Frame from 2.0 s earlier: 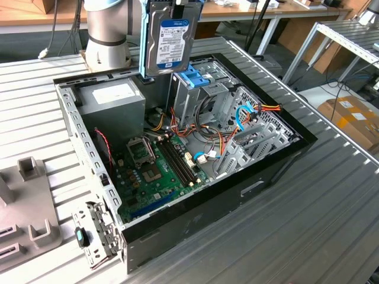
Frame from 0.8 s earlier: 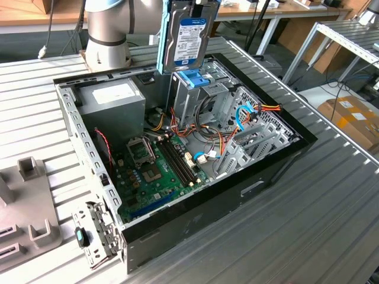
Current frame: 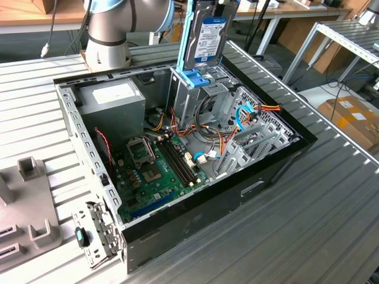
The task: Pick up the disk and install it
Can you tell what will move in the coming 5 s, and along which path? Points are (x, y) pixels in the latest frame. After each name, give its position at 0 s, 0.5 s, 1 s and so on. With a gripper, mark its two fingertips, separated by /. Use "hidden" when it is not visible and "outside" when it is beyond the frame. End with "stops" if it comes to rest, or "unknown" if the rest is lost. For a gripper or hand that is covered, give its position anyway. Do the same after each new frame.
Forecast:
hard disk in blue caddy: (207, 34) (209, 34) (211, 33) (213, 33) (214, 33) (216, 35) (219, 38) (221, 40) (224, 42) (226, 43) (228, 45)
gripper: (210, 9)/(217, 15) (216, 9)/(223, 14) (216, 9)/(223, 14) (216, 9)/(223, 14) (217, 9)/(223, 15) (219, 11)/(226, 17) (222, 14)/(230, 20) (224, 15)/(231, 21) (226, 16)/(234, 23) (229, 19)/(237, 25) (231, 20)/(239, 27)

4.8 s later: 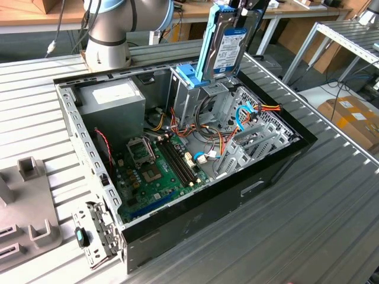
hard disk in blue caddy: (227, 44) (229, 46) (230, 47) (232, 49) (234, 51) (236, 52) (238, 54) (239, 55) (241, 57) (243, 58) (245, 59)
gripper: (230, 20)/(238, 26) (232, 21)/(240, 27) (233, 22)/(241, 29) (235, 23)/(243, 30) (237, 25)/(245, 32) (238, 26)/(246, 32) (240, 27)/(248, 34) (242, 29)/(251, 36) (245, 31)/(253, 38) (247, 33)/(256, 40) (249, 34)/(257, 41)

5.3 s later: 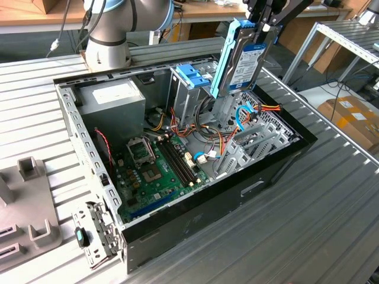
hard disk in blue caddy: (245, 60) (246, 61) (246, 61) (247, 61) (248, 62) (248, 62) (249, 63) (249, 63) (249, 63) stops
gripper: (249, 34)/(258, 41) (249, 34)/(258, 41) (249, 34)/(258, 41) (250, 35)/(259, 42) (251, 36)/(260, 43) (252, 36)/(261, 44) (252, 37)/(261, 44) (253, 37)/(261, 44) (253, 37)/(262, 44) (254, 38)/(263, 45) (256, 39)/(265, 47)

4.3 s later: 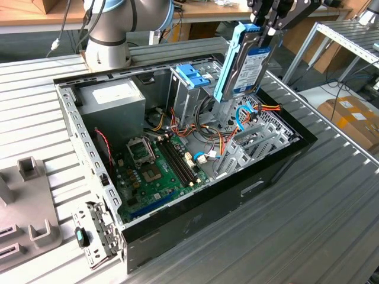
hard disk in blue caddy: (250, 64) (251, 65) (252, 66) (253, 67) (254, 67) (256, 69) (258, 71) (260, 72) stops
gripper: (254, 38)/(263, 45) (255, 39)/(264, 46) (256, 39)/(265, 47) (256, 40)/(265, 47) (258, 41)/(268, 49) (261, 43)/(270, 51) (263, 45)/(273, 52) (264, 45)/(274, 53) stops

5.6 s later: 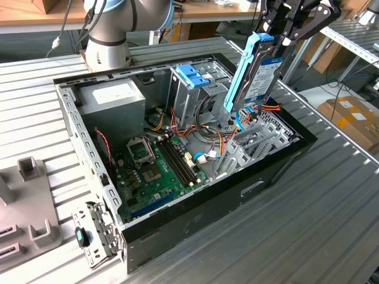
hard disk in blue caddy: (262, 74) (262, 74) (262, 74) (263, 75) (265, 77) (266, 78) (268, 79) (269, 80) (270, 81) stops
gripper: (266, 47)/(276, 55) (267, 47)/(276, 55) (267, 47)/(277, 55) (268, 48)/(277, 56) (270, 50)/(280, 58) (272, 51)/(282, 59) (274, 52)/(284, 61) (276, 54)/(286, 62) stops

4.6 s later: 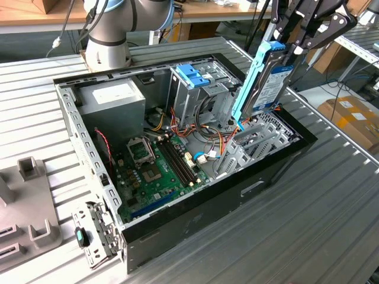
hard disk in blue caddy: (271, 82) (272, 83) (273, 84) (274, 85) (275, 86) (276, 87) (277, 89) (277, 90) (277, 92) (277, 94) (278, 96)
gripper: (276, 54)/(287, 63) (277, 55)/(287, 63) (279, 56)/(289, 65) (280, 57)/(290, 66) (282, 59)/(292, 67) (283, 59)/(293, 68) (283, 60)/(294, 69) (283, 61)/(294, 70) (285, 67)/(295, 76) stops

